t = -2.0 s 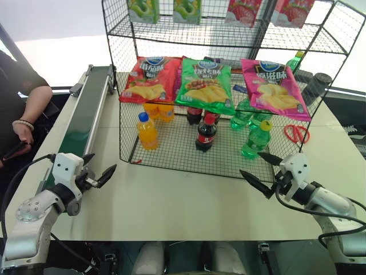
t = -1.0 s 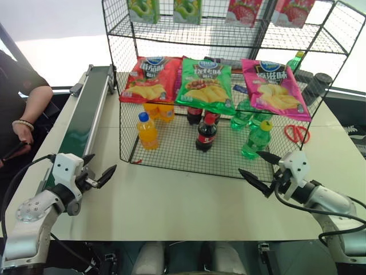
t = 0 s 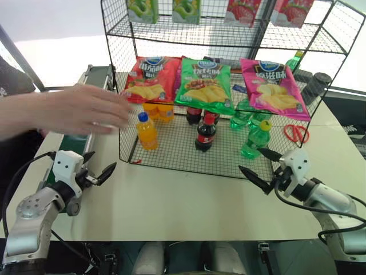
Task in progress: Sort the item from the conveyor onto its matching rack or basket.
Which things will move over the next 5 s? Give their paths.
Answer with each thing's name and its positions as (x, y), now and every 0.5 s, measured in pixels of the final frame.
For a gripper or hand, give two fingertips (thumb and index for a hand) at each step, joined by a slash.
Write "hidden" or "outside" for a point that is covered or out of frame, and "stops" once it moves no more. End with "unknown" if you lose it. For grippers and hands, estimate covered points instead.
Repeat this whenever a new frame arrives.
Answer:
green soda bottle with yellow cap: (256, 140) (256, 140) (256, 140) (170, 110) (64, 73) (74, 54) (90, 56) (86, 62) (82, 71) (75, 82) (70, 94)
left gripper: (95, 151)/(117, 162) (95, 151)/(117, 162) (95, 151)/(117, 162) (95, 153)/(117, 164) (95, 155)/(117, 166) (95, 153)/(117, 164) (95, 150)/(117, 160) (95, 147)/(118, 158) (84, 152)/(107, 159) (55, 151)/(83, 152) (42, 150)/(71, 147)
right gripper: (238, 166)/(257, 148) (238, 166)/(256, 149) (237, 166)/(255, 149) (237, 167)/(254, 149) (236, 167)/(254, 150) (236, 166)/(253, 148) (239, 168)/(257, 152) (244, 166)/(263, 150) (241, 162)/(260, 146) (234, 162)/(252, 145) (219, 171)/(235, 151)
hand on the right: (113, 99)/(132, 103) (188, 111)/(203, 111) (263, 123)/(274, 119) (166, 83)/(178, 79) (46, 32)/(61, 30) (64, 38)/(72, 32) (82, 40)/(88, 36) (14, 69)/(25, 65) outside outside outside
hand on the left: outside outside outside outside (38, 139)/(47, 140) (39, 134)/(47, 137) (41, 131)/(45, 137) (36, 132)/(30, 146) (17, 134)/(10, 149) (11, 132)/(2, 149) (3, 126)/(1, 146)

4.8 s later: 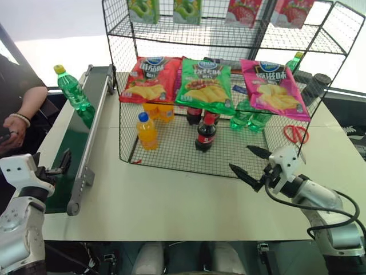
green soda bottle with yellow cap: (73, 89) (66, 102) (59, 117) (53, 132) (46, 148) (61, 139) (132, 149) (177, 158) (189, 160) (213, 152) (247, 145)
left gripper: (39, 152)/(69, 148) (45, 148)/(75, 145) (42, 152)/(73, 148) (40, 153)/(69, 148) (38, 153)/(65, 148) (60, 141)/(86, 139) (138, 148)/(154, 161) (185, 158)/(194, 178) (198, 162)/(205, 182) (186, 157)/(194, 179) (183, 154)/(194, 178)
right gripper: (229, 163)/(246, 146) (204, 182)/(218, 159) (197, 191)/(210, 167) (193, 195)/(206, 170) (192, 194)/(205, 170) (194, 184)/(207, 160) (186, 177)/(197, 152) (181, 175)/(192, 150) (180, 172)/(190, 151) (203, 159)/(217, 145) (237, 145)/(256, 140)

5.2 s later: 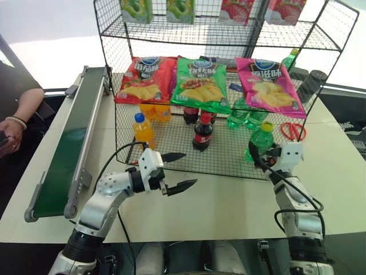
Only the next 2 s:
left gripper: (186, 155)/(198, 179) (186, 154)/(198, 179) (189, 156)/(200, 182) (158, 154)/(171, 176) (127, 152)/(142, 170)
right gripper: (249, 141)/(269, 140) (249, 134)/(268, 134) (247, 140)/(271, 139) (254, 158)/(276, 149) (261, 175)/(282, 160)

